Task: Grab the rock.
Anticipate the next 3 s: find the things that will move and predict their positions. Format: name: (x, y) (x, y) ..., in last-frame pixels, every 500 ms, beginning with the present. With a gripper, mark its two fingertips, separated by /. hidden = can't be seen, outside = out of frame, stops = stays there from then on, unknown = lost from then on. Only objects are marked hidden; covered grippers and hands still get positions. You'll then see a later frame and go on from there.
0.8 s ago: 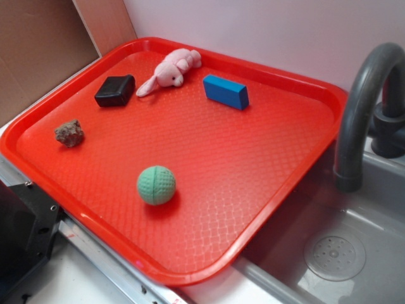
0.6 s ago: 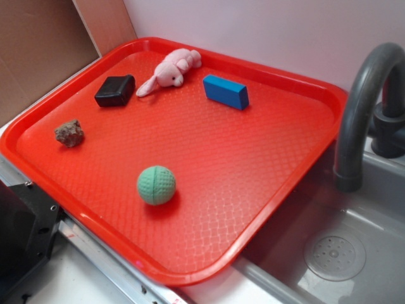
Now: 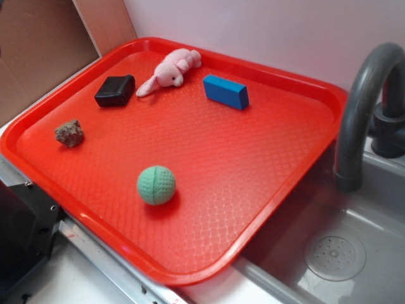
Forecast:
robot's right gripper: outside (28, 75)/(26, 99) (49, 103)/(55, 128) (68, 121)/(77, 147) (75, 134)/(81, 158) (74, 136)/(80, 153) (47, 98)/(66, 108)

